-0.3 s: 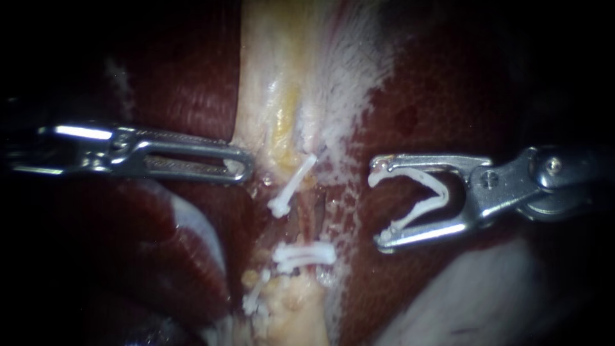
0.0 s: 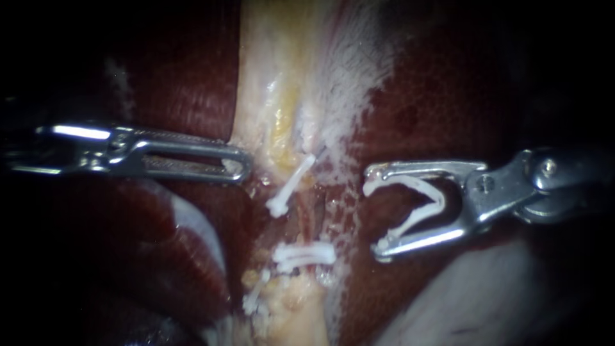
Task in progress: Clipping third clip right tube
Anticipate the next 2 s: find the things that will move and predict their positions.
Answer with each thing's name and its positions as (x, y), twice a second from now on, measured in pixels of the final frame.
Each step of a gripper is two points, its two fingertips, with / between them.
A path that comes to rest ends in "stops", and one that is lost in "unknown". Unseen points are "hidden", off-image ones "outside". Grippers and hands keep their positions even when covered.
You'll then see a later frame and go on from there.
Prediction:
white surgical clip: (406, 209) (370, 234) (337, 237) (304, 239) (284, 241)
gallbladder with clipped duct: (283, 90) (266, 91) (262, 95) (257, 99) (255, 101)
left gripper: (250, 170)/(247, 157) (205, 138)/(203, 129) (197, 148)/(194, 137) (189, 158)/(186, 146) (184, 163)/(181, 151)
right gripper: (365, 172)/(373, 254) (332, 204)/(339, 272) (304, 209)/(306, 274) (275, 214)/(273, 276) (258, 217)/(253, 278)

